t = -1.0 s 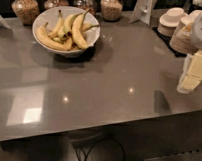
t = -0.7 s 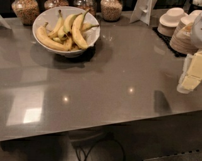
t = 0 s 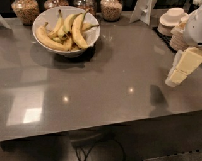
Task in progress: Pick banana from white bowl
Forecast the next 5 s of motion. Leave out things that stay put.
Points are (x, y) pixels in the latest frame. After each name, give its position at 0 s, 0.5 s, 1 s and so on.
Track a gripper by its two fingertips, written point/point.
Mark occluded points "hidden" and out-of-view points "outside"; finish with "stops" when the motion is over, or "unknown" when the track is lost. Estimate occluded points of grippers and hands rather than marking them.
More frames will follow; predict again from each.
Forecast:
robot gripper with yellow fingers: (170, 83)/(172, 31) (163, 80)/(169, 27) (155, 76)/(165, 23) (137, 69)/(148, 22) (118, 62)/(132, 20) (101, 58)/(114, 19) (89, 54)/(103, 18) (81, 50)/(96, 17) (73, 46)/(89, 17) (68, 44)/(86, 17) (67, 46)/(86, 22)

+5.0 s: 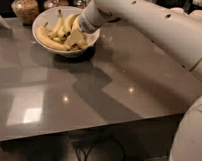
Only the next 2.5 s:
yellow banana: (78, 30) (78, 30) (78, 31) (79, 27) (80, 20) (81, 16)
robot gripper with yellow fingers: (67, 46)/(86, 22) (68, 46)/(85, 27) (70, 47)/(85, 32) (74, 41)/(82, 34) (77, 35)/(84, 28) (79, 31)/(86, 25)

